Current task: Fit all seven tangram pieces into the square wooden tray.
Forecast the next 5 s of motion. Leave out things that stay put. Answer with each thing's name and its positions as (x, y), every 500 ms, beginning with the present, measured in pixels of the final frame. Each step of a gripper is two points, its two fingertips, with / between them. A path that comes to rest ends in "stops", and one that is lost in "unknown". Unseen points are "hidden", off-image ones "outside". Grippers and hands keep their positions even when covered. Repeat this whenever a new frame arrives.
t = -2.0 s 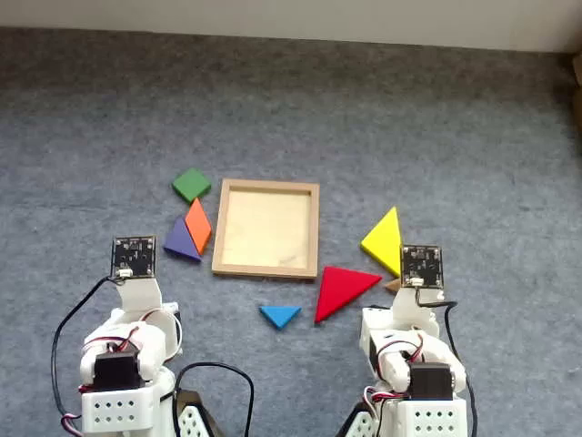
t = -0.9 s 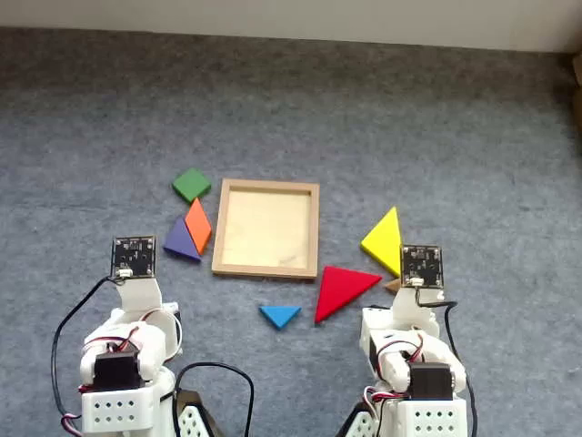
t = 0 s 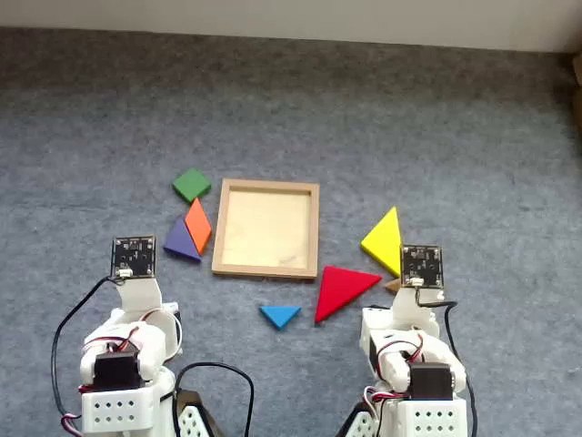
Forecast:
right gripper: (389, 315)/(399, 315) (389, 315)/(399, 315) (389, 315)/(399, 315) (389, 315)/(399, 315) (389, 315)/(399, 315) (391, 310)/(401, 310) (401, 286)/(411, 286) (410, 261)/(421, 261) (378, 238)/(391, 238) (359, 239)/(387, 236) (362, 241)/(394, 238)

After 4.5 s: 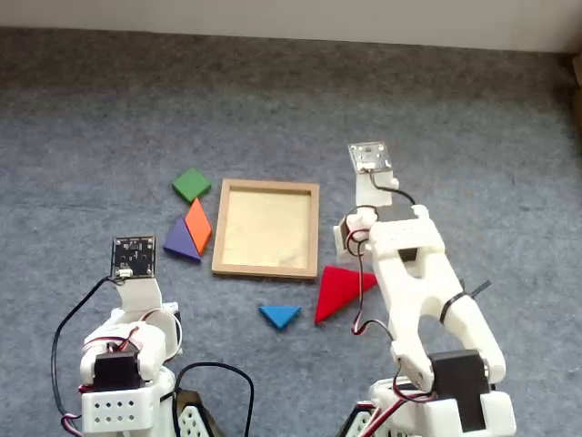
large yellow triangle: hidden hidden (390, 249) (394, 242) hidden (370, 230) (374, 232) (376, 233) (375, 232) (375, 231) (369, 226)
right gripper: (359, 239)/(387, 236) (362, 241)/(394, 238) (364, 243)/(401, 240) (369, 235)/(405, 231) (337, 223)/(373, 218) (311, 223)/(350, 216) (338, 227)/(381, 223) (351, 225)/(395, 224) (349, 224)/(393, 223) (352, 221)/(393, 222) (354, 210)/(390, 213)

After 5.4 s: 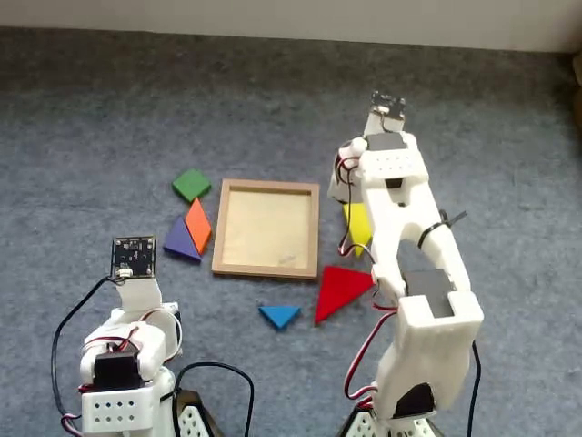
large yellow triangle: (366, 220) (366, 220) (367, 221) (370, 223) (374, 226) (377, 228) (377, 228) (377, 228) (377, 229) stops
right gripper: (351, 201)/(387, 212) (348, 202)/(387, 213) (346, 204)/(388, 215) (346, 209)/(392, 221) (346, 216)/(396, 226) (349, 217)/(399, 227) (351, 207)/(397, 221) (356, 213)/(402, 230) (355, 215)/(409, 234) (350, 221)/(410, 238) (346, 233)/(408, 242)

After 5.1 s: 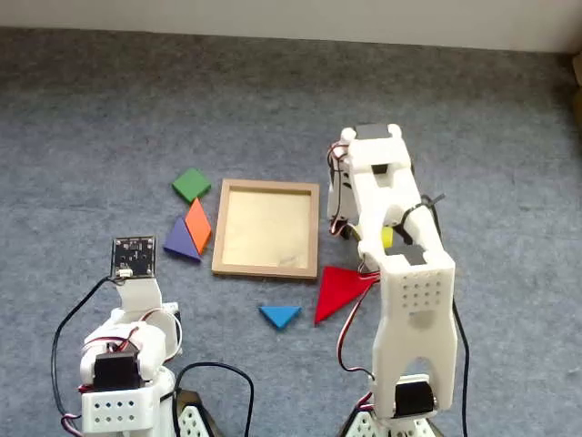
right gripper: (346, 235)/(408, 242) (346, 234)/(397, 239) (348, 232)/(394, 239) (348, 230)/(393, 235) (349, 214)/(394, 217) (345, 222)/(398, 226) (344, 225)/(399, 229) (346, 228)/(397, 234) (351, 229)/(388, 233) (354, 212)/(392, 215) (344, 217)/(388, 215)

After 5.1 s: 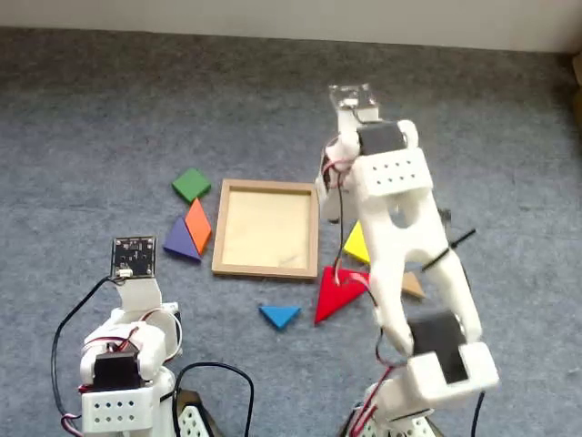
large yellow triangle: (368, 241) hidden hidden (373, 246) (372, 247) (369, 243) (363, 235) (313, 228) (291, 225) (293, 228) (295, 229)
right gripper: (342, 219)/(387, 216) (344, 258)/(387, 246) (349, 260)/(391, 246) (349, 248)/(388, 237) (348, 248)/(387, 237) (346, 244)/(384, 233) (341, 236)/(378, 226) (290, 227)/(328, 218) (266, 219)/(306, 216) (267, 220)/(309, 222) (277, 223)/(313, 225)

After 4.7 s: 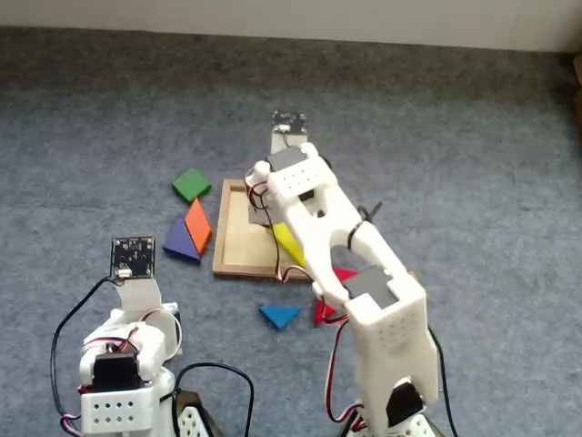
large red triangle: (341, 289) (341, 289) (341, 289) (341, 289) (341, 289) (341, 289) (341, 287) (339, 280) (336, 258) (333, 237) (332, 238)
right gripper: (269, 221)/(311, 224) (282, 225)/(314, 226) (294, 228)/(317, 227) (299, 212)/(320, 210) (317, 250)/(341, 241) (345, 271)/(370, 259) (368, 281)/(392, 267) (367, 281)/(390, 269) (367, 261)/(389, 252) (355, 238)/(378, 231) (334, 238)/(357, 233)

